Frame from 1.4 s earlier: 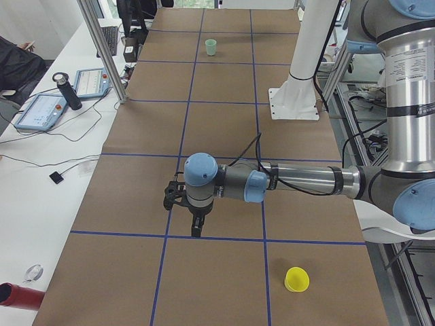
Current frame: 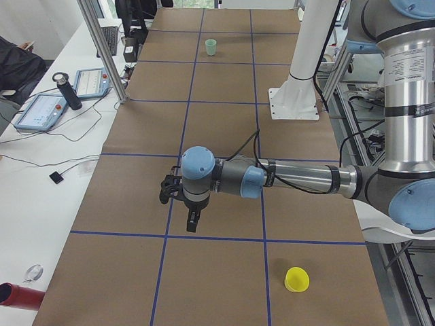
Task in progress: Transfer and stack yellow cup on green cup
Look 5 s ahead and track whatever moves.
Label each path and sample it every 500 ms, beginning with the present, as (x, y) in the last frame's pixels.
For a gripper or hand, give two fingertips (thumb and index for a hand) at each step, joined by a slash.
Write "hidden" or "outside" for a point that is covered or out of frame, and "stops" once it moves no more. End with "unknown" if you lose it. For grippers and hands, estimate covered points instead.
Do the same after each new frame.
seated person's hand: (29, 46)/(33, 43) (29, 46)/(33, 43) (29, 46)/(33, 43) (29, 46)/(33, 43) (29, 46)/(34, 43) (29, 46)/(34, 43) (29, 46)/(34, 43) (28, 45)/(31, 44) (19, 45)/(22, 46) (7, 36)/(10, 39) outside
robot's left gripper: (193, 227)/(199, 204) (183, 222)/(189, 199) (179, 224)/(185, 200) (193, 236)/(195, 212) (234, 240)/(226, 216) (233, 230)/(220, 208) (231, 206)/(216, 188) (240, 195)/(221, 182) (253, 193)/(232, 184) (266, 193)/(244, 190) (275, 208)/(252, 211)

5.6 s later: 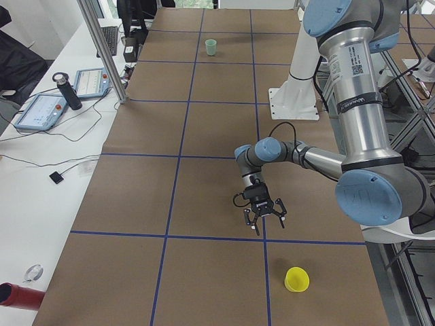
robot's left gripper: (282, 228)/(260, 235) (286, 238)/(265, 248) (289, 247)/(268, 259) (293, 257)/(273, 269) (296, 264)/(276, 277) (299, 269)/(279, 282) (300, 270)/(281, 285) (303, 272)/(284, 287) (306, 274)/(288, 290) (308, 276)/(291, 292) (311, 282)/(297, 295)

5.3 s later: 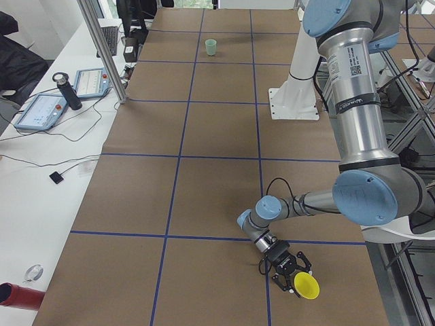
yellow cup: (305, 285) (290, 288) (249, 278) (217, 241) (186, 198) (156, 156) (161, 125) (174, 96) (185, 86) (195, 84) (203, 83)
robot's left gripper: (315, 284)/(301, 297) (302, 288)/(286, 299) (263, 283)/(244, 286) (212, 257)/(196, 251) (177, 220)/(170, 209) (154, 168)/(153, 156) (154, 126)/(157, 115) (181, 89)/(187, 80) (195, 86)/(204, 78) (197, 89)/(207, 82) (199, 88)/(209, 81)
robot's right gripper: (215, 12)/(214, 7) (215, 12)/(214, 6) (216, 11)/(214, 6) (215, 10)/(214, 5) (215, 8)/(214, 3) (213, 6)/(213, 1) (215, 1)/outside (213, 2)/outside (209, 11)/(208, 9) (197, 26)/(198, 24) (196, 37)/(195, 35)

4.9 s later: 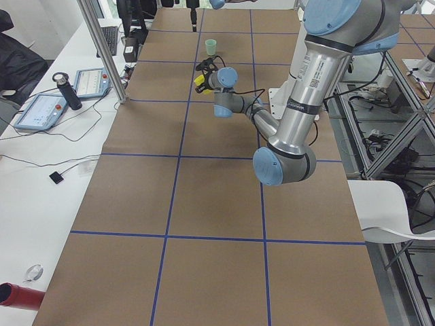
yellow cup: (203, 84) (207, 81) (212, 78) (217, 75) (217, 74) (217, 74) (216, 73) stops
seated person's hand: outside outside outside outside outside outside (10, 15)/(14, 12) (16, 20)/(21, 17) (25, 27)/(30, 25) (31, 33)/(36, 31) (30, 33)/(36, 32)
robot's left gripper: (199, 88)/(209, 82) (202, 84)/(212, 78) (209, 83)/(219, 78) (213, 77)/(224, 73) (213, 76)/(224, 73) stops
robot's right gripper: (195, 34)/(195, 32) (200, 49)/(199, 48) (208, 59)/(205, 58) (212, 66)/(210, 65) (213, 68)/(211, 67) (214, 69)/(212, 68) stops

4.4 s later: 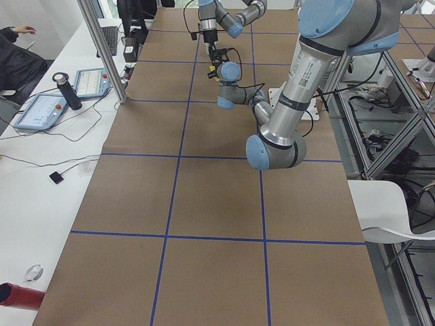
yellow cup: (216, 73) (214, 71) (213, 70) (211, 69) (200, 59) (201, 50) (203, 41) (204, 31) (206, 34) (208, 37) (209, 40)
seated person's hand: (31, 33)/(36, 31) (30, 33)/(36, 31) (30, 34)/(36, 32) (30, 34)/(35, 32) (32, 41)/(39, 40) (37, 48)/(44, 48) (43, 55)/(49, 56) (49, 62)/(53, 63) (50, 61)/(55, 61) (50, 60)/(56, 58) outside
robot's left gripper: (212, 74)/(223, 70) (212, 75)/(223, 70) (211, 75)/(225, 68) (211, 73)/(225, 67) (210, 78)/(225, 70) (201, 90)/(215, 82) (192, 98)/(205, 89) (188, 101)/(200, 91) stops
robot's right gripper: (215, 69)/(215, 69) (215, 69)/(215, 69) (215, 68)/(215, 68) (210, 65)/(210, 65) (196, 51)/(196, 50) (188, 35)/(188, 35) (198, 28)/(198, 28) (205, 27)/(205, 27) (206, 30)/(206, 29) (207, 33)/(207, 33) (208, 33)/(208, 33)

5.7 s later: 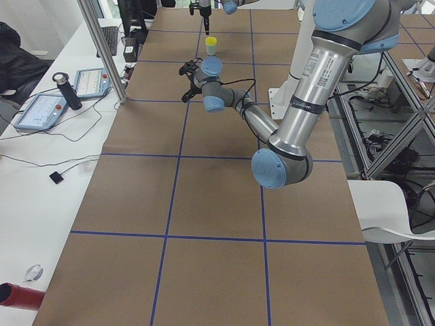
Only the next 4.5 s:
seated person's hand: outside outside outside outside outside outside outside outside (34, 20)/(40, 18) (46, 32)/(53, 29)
robot's left gripper: (186, 101)/(198, 91) (179, 105)/(191, 95) (155, 126)/(168, 114) (145, 150)/(159, 137) (152, 171)/(164, 153) (157, 206)/(168, 184) (168, 229)/(178, 206) (177, 236)/(187, 212) stops
robot's right gripper: (208, 37)/(208, 34) (207, 37)/(207, 30) (204, 30)/(204, 24) (205, 17)/(204, 11) (209, 10)/(207, 4) (212, 5)/(212, 1) (216, 4)/outside stops

